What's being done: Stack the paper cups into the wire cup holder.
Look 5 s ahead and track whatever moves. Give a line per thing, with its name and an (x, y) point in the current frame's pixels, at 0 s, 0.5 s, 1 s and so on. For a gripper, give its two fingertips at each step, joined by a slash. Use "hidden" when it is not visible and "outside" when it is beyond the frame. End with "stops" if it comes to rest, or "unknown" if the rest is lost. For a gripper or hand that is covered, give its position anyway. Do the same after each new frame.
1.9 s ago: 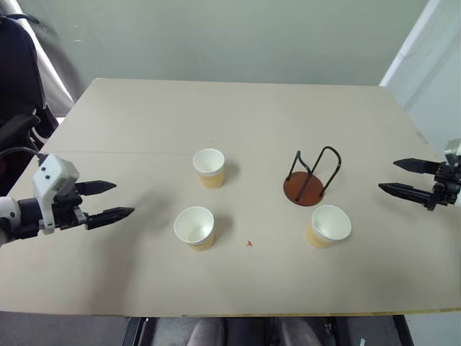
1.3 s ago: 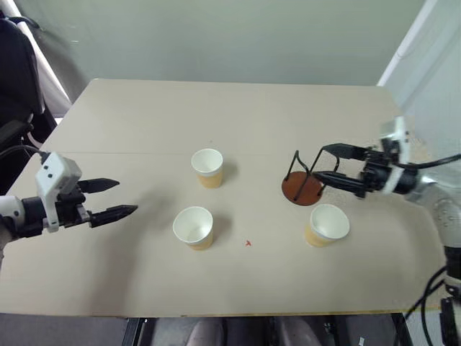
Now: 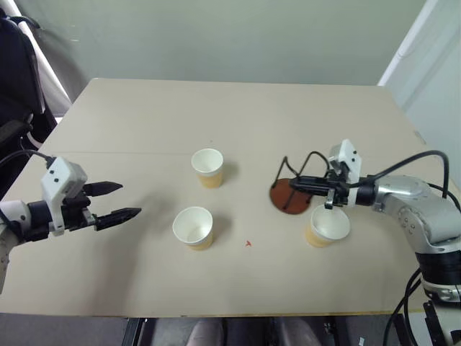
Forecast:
wire cup holder with wooden base: (297, 185) (262, 233) (259, 237) (259, 241) (261, 241) (264, 240) (257, 238) stops
paper cup: (328, 226) (328, 226) (328, 226) (328, 226) (330, 228) (333, 229) (323, 225) (325, 226) (326, 226) (321, 172) (296, 185)
left gripper: (123, 186)/(142, 209) (135, 180)/(152, 204) (136, 182)/(153, 206) (135, 187)/(151, 210) (147, 182)/(159, 208) (161, 176)/(169, 205) (194, 185)/(187, 231) (187, 200)/(181, 246) (182, 201)/(177, 246) (180, 195)/(178, 239) (182, 197)/(180, 240)
right gripper: (290, 181)/(289, 185) (270, 237)/(271, 244) (267, 252)/(269, 260) (269, 255)/(271, 265) (292, 232)/(304, 260) (325, 209)/(342, 251) (333, 221)/(349, 264) (322, 219)/(337, 256) (329, 235)/(328, 243) (339, 177)/(331, 190) (315, 187)/(308, 201)

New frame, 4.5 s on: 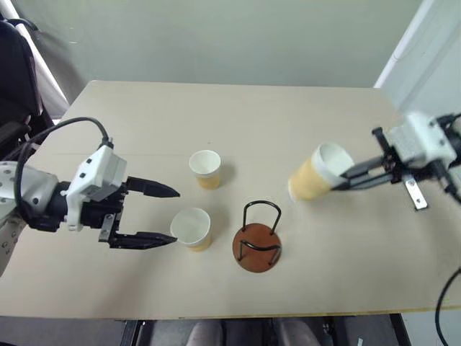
paper cup: (321, 172) (296, 185) (276, 213) (259, 236) (263, 236) (257, 235) stops
paper cup: (192, 229) (191, 231) (191, 231) (191, 231) (195, 231) (190, 231) (185, 233) (179, 237) (191, 184) (236, 199) (250, 215)
left gripper: (180, 195)/(178, 239) (182, 197)/(180, 240) (183, 200)/(182, 242) (184, 200)/(182, 243) (184, 215)/(183, 259) (187, 224)/(186, 259) (188, 237)/(187, 258) (181, 243)/(185, 253) (187, 188)/(195, 199) (232, 205)/(236, 218) (246, 215)/(244, 232)
right gripper: (339, 177)/(331, 190) (315, 187)/(308, 201) (291, 218)/(288, 230) (274, 223)/(287, 246) (339, 189)/(350, 224) (351, 189)/(358, 227) (341, 185)/(346, 229) (338, 188)/(342, 234) (338, 192)/(341, 237) (341, 194)/(341, 241) (343, 192)/(341, 238)

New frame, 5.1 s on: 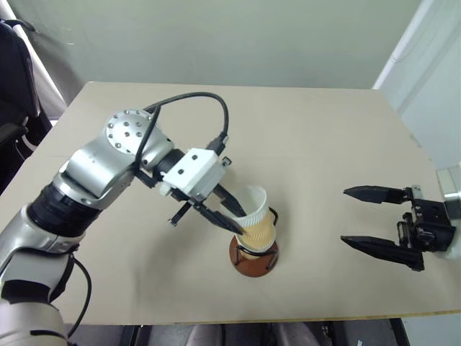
paper cup: (256, 237) (256, 239) (259, 240) (261, 241) (261, 241) (262, 241) (264, 239) (268, 240) (268, 240) (267, 238) (263, 237)
paper cup: (251, 217) (258, 235) (261, 237) (263, 239) (263, 239) (264, 238) (267, 235) (271, 238) (271, 237) (269, 235) (265, 233)
paper cup: hidden hidden (207, 171) (209, 172) (207, 168) (257, 176) (254, 206) (264, 200) (269, 215) (272, 224) (267, 230)
left gripper: (246, 216)/(244, 234) (267, 197)/(237, 239) (217, 146)/(212, 180) (215, 163)/(210, 190) (210, 172)/(212, 178) (241, 176)/(249, 193) (249, 215)/(249, 225) (256, 205)/(257, 218) (263, 221)/(259, 233) (269, 211)/(249, 232) (255, 133)/(241, 178)
right gripper: (343, 192)/(341, 237) (344, 187)/(339, 233) (342, 188)/(338, 234) (342, 189)/(338, 234) (342, 189)/(338, 233) (346, 188)/(343, 234) (353, 186)/(349, 232) (354, 188)/(349, 234) (354, 188)/(347, 234) (352, 190)/(347, 236) (349, 196)/(347, 241)

